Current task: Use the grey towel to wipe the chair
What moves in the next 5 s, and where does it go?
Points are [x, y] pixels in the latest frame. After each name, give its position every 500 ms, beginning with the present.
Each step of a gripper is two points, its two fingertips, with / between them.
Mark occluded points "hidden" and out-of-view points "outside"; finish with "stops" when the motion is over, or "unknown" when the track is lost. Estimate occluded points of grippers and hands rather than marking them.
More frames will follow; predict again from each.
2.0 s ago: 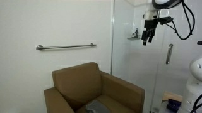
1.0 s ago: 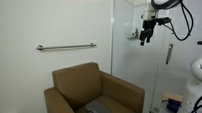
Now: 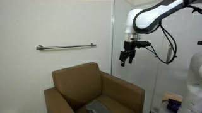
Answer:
gripper: [130, 64]/[123, 66] [122, 75]/[116, 78] [118, 88]/[112, 94] [117, 86]/[110, 92] [107, 94]/[101, 100] [105, 105]/[99, 112] [101, 104]/[94, 110] [100, 108]/outside outside outside outside

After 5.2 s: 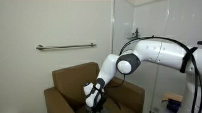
grey towel: [98, 109] [96, 109] [93, 110] [104, 106] [107, 106] hidden hidden hidden [104, 108] [102, 109] [100, 109]
gripper: outside [94, 111]/[94, 111] outside [106, 107]/[106, 108] [111, 107]/[111, 107] outside outside [105, 112]/[105, 112] [107, 112]/[107, 112] outside outside

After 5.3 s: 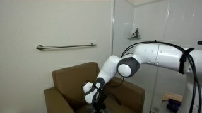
grey towel: [99, 110] [93, 111] [86, 112] [92, 110] [98, 107] [100, 106] hidden hidden [96, 107] [90, 110] [88, 111]
gripper: outside [104, 112]/[104, 112] outside outside [103, 109]/[103, 109] [103, 109]/[103, 109] outside outside [101, 111]/[101, 111] [96, 112]/[95, 112] outside

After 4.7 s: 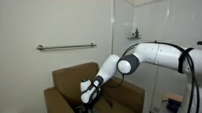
grey towel: [87, 111] [89, 111] [96, 108] [100, 106] hidden hidden [113, 112] hidden hidden hidden [107, 112]
gripper: outside outside [103, 111]/[103, 112] outside outside outside outside outside outside outside outside

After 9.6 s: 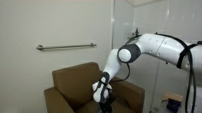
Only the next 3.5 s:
grey towel: [106, 112] hidden hidden hidden hidden [101, 112] stops
gripper: outside outside outside outside outside outside outside [102, 103]/[97, 109]

